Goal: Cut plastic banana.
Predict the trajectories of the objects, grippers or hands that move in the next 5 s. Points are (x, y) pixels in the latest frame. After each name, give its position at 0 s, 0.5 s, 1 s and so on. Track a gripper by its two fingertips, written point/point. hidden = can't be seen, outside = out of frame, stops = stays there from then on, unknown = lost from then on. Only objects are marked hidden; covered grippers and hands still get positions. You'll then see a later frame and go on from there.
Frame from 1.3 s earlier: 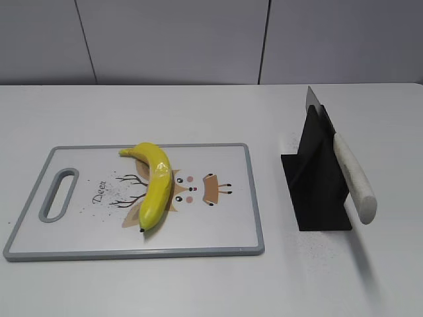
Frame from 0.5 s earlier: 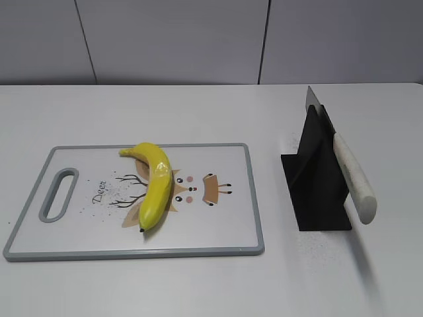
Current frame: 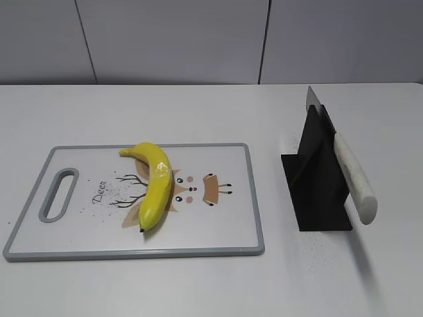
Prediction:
white-handled knife: (340, 154) (340, 154) (340, 154) (340, 154) (340, 154) (343, 155) (353, 147) (372, 83) (311, 57) (242, 49) (168, 84)
robot's left gripper: outside outside outside outside outside outside outside outside outside outside (81, 52)/(83, 85)
robot's right gripper: outside outside outside (358, 155)/(400, 153) (331, 191)/(367, 191) (342, 205)/(355, 206) (358, 181)/(372, 183) (389, 122)/(404, 125) (340, 87)/(351, 84) (282, 74)/(286, 69) (235, 100)/(236, 93)

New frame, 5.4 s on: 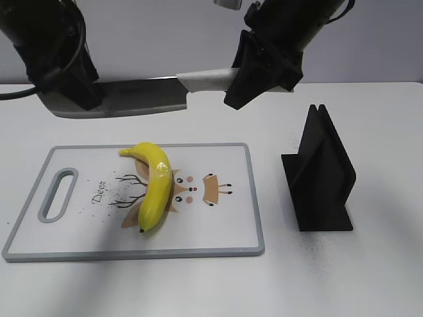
white-handled knife: (159, 92) (164, 127) (169, 162) (167, 150) (167, 137) (175, 119) (191, 91) (215, 51) (273, 41) (342, 67) (360, 107)
robot's left gripper: (92, 83)/(92, 110) (95, 125)/(95, 126) (113, 180)/(113, 181) (114, 183)/(114, 185) (89, 140)/(89, 141) (89, 125)/(89, 128) (75, 62)/(89, 97) outside/(2, 82) outside outside outside
robot's right gripper: (234, 104)/(233, 97) (232, 112)/(231, 105) (229, 177)/(229, 171) (230, 179)/(231, 173) (228, 128)/(228, 121) (231, 118)/(231, 110) (250, 112)/(251, 106) (249, 66)/(257, 63) (297, 61)/(309, 61) (357, 99)/(371, 100) (362, 141)/(376, 142)

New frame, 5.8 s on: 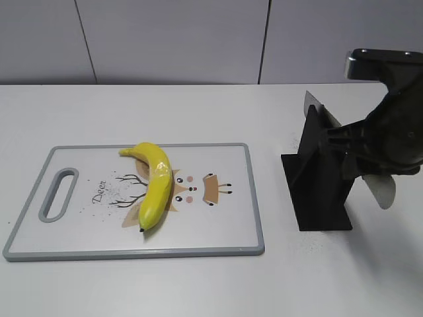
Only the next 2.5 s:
white-handled knife: (348, 149) (343, 158) stops
robot's right gripper: (351, 179)/(364, 181) (323, 178)/(373, 182) (416, 207)/outside outside outside outside

